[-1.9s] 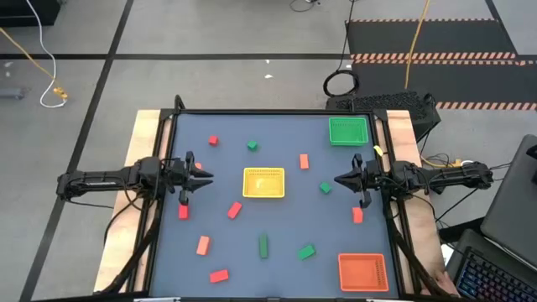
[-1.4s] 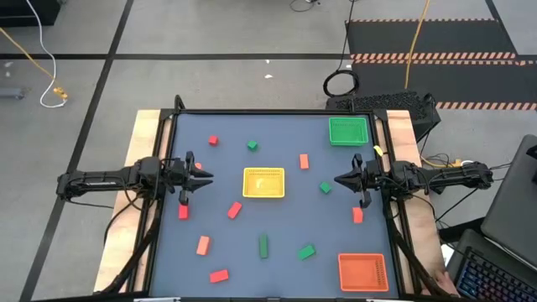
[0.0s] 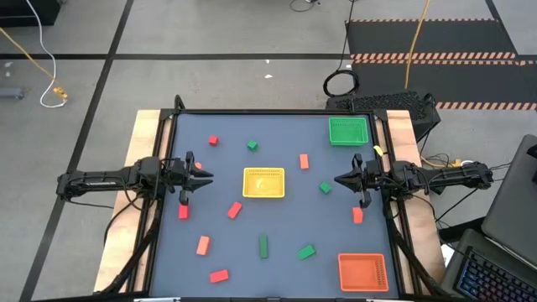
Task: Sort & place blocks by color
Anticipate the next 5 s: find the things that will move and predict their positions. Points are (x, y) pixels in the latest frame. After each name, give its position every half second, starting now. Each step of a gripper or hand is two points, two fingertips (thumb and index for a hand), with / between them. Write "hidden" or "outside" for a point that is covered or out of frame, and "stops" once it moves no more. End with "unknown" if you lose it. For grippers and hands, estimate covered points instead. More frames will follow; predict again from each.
robot's left gripper: (214, 177)/(214, 182) (214, 177)/(214, 182) (214, 177)/(213, 182) (177, 143)/(173, 146) (170, 115)/(166, 118) (224, 92)/(225, 97) (243, 127)/(245, 132) (200, 130)/(207, 136) (191, 143)/(205, 152) (195, 161)/(208, 166) (195, 166)/(209, 170)
robot's right gripper: (333, 182)/(333, 182) (333, 182)/(333, 182) (333, 182)/(333, 182) (371, 146)/(371, 146) (384, 119)/(384, 119) (354, 71)/(354, 71) (300, 114)/(300, 114) (292, 129)/(292, 129) (296, 120)/(295, 115) (303, 101)/(307, 88) (302, 116)/(304, 103)

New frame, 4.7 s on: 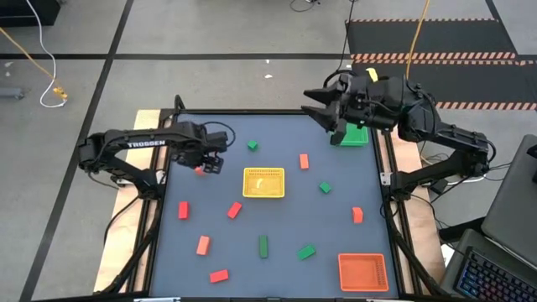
orange cylinder block: (199, 169) (200, 169) (199, 169) (201, 169) (200, 169) hidden (203, 169) hidden hidden (232, 124) hidden
robot's left gripper: (192, 166)/(206, 170) (190, 168)/(204, 172) (191, 163)/(203, 169) (194, 165)/(206, 169) (191, 168)/(204, 172) (197, 171)/(210, 174) (197, 168)/(210, 171) (200, 172)/(208, 175) (207, 174)/(208, 174) (214, 166)/(220, 169) (226, 114)/(230, 122)
robot's right gripper: (302, 108)/(304, 95) (303, 120)/(305, 106) (304, 108)/(309, 97) (304, 108)/(309, 96) (304, 113)/(309, 102) (307, 114)/(312, 103) (307, 114)/(312, 103) (307, 115)/(312, 104) (307, 116)/(312, 105) (298, 135)/(303, 124) (282, 141)/(287, 131)

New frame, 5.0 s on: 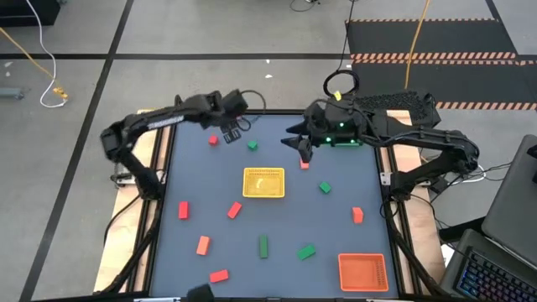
hand on the left: outside (204, 300)/(204, 283) (206, 297)/(205, 277) (208, 293)/(207, 272) (211, 290)/(210, 269) (211, 298)/(210, 284) (211, 300)/(210, 287) (210, 298)/(208, 282) (208, 296)/(206, 276) outside outside
robot's left gripper: (226, 114)/(230, 122) (234, 115)/(235, 124) (234, 114)/(235, 131) (233, 113)/(235, 124) (236, 120)/(237, 129) (236, 130)/(236, 134) (238, 123)/(238, 125) (236, 117)/(238, 130) (232, 125)/(233, 137) (233, 132)/(234, 138) (240, 124)/(242, 129)
robot's right gripper: (282, 141)/(287, 131) (290, 130)/(296, 123) (289, 131)/(295, 125) (289, 139)/(294, 132) (289, 140)/(295, 133) (290, 138)/(295, 131) (290, 138)/(295, 131) (289, 140)/(295, 133) (289, 140)/(295, 134) (290, 142)/(296, 136) (291, 137)/(297, 129)

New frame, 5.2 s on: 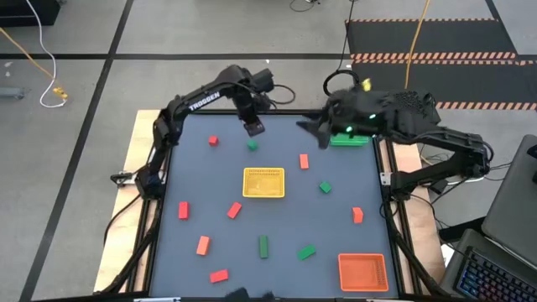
robot's left gripper: (253, 128)/(255, 133) (266, 160)/(269, 167) (270, 171)/(273, 176) (264, 168)/(272, 181) (286, 140)/(293, 152) (275, 102)/(280, 112) (251, 96)/(255, 106) (245, 99)/(249, 110) (244, 102)/(248, 113) stops
robot's right gripper: (298, 121)/(303, 113) (337, 88)/(343, 79) (333, 101)/(338, 90) (331, 114)/(336, 106) (317, 151)/(325, 149) (306, 161)/(313, 160) (315, 184)/(323, 179) (321, 190)/(328, 183) stops

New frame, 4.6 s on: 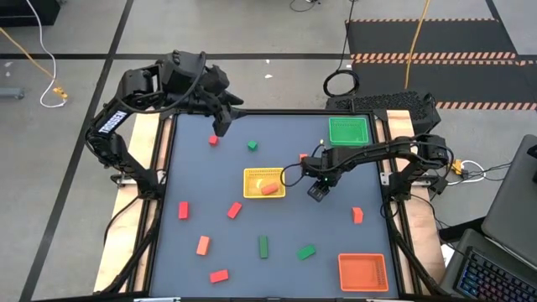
robot's left gripper: (244, 103)/(248, 113) (245, 105)/(249, 116) (244, 103)/(250, 113) (257, 110)/(263, 119) (257, 114)/(265, 121) (250, 106)/(260, 110) (239, 112)/(247, 118) (223, 113)/(230, 119) (209, 124)/(216, 130) (208, 131)/(215, 137) (210, 138)/(218, 142)
robot's right gripper: (322, 190)/(327, 184) (325, 190)/(329, 186) (318, 165)/(322, 161) (337, 132)/(343, 130) (340, 126)/(347, 123) (328, 126)/(337, 123) (307, 111)/(308, 111) (303, 123)/(302, 122) (298, 130)/(299, 128) (298, 131)/(298, 130) (298, 136)/(299, 135)

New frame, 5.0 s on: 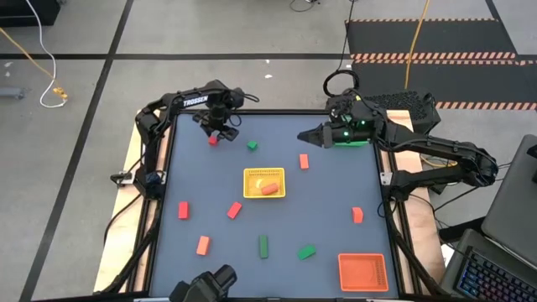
red cube: (213, 140) (213, 140) (213, 140) (213, 140) (213, 141) (213, 140) (214, 141) (219, 143) (232, 139) (277, 111) (303, 113)
robot's left gripper: (210, 138)/(218, 142) (211, 136)/(219, 140) (211, 134)/(219, 138) (210, 136)/(220, 139) (202, 144)/(217, 150) (207, 141)/(221, 147) (210, 139)/(223, 144) (212, 141)/(218, 143) (230, 140)/(235, 141) (278, 103)/(283, 103) (304, 114)/(307, 114)
robot's right gripper: (298, 136)/(299, 135) (298, 141)/(300, 139) (299, 144)/(300, 141) (304, 145)/(305, 141) (310, 138)/(311, 135) (311, 138)/(311, 135) (310, 138)/(311, 135) (311, 138)/(312, 135) (311, 133)/(313, 130) (306, 130)/(309, 125) (307, 115)/(310, 100)

